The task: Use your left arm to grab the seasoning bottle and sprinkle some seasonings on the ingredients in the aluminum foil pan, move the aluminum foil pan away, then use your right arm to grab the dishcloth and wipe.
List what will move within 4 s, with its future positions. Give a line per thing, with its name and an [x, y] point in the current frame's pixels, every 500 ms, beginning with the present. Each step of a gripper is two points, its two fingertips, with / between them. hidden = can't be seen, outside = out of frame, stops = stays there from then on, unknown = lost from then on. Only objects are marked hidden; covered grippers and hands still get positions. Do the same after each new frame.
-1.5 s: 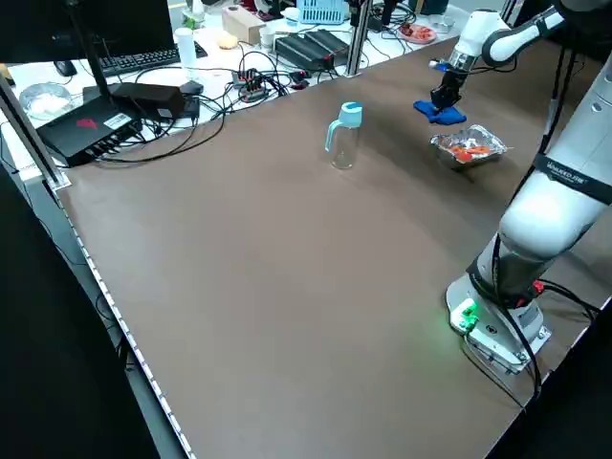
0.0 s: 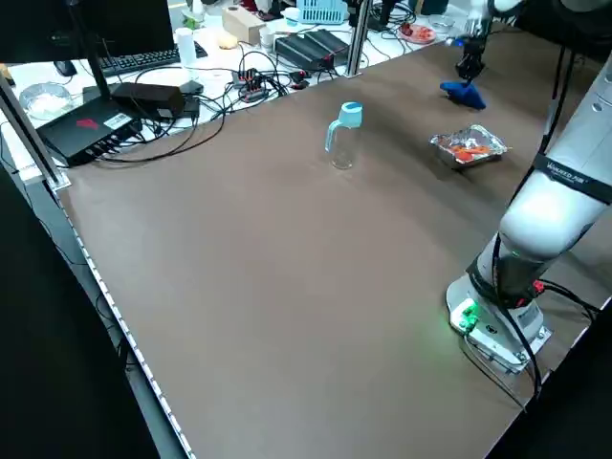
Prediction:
blue dishcloth: [464, 95] [479, 83] [493, 72] [496, 70] [498, 68] [497, 71] [497, 74] [496, 77] [494, 81]
robot's right gripper: [466, 90]/[465, 90] [490, 65]/[489, 65] [500, 61]/[499, 62] [500, 61]/[500, 61] [508, 54]/[508, 54] [509, 54]/[508, 54] [501, 71]/[500, 71] [499, 72]/[496, 73] [503, 65]/[494, 69]

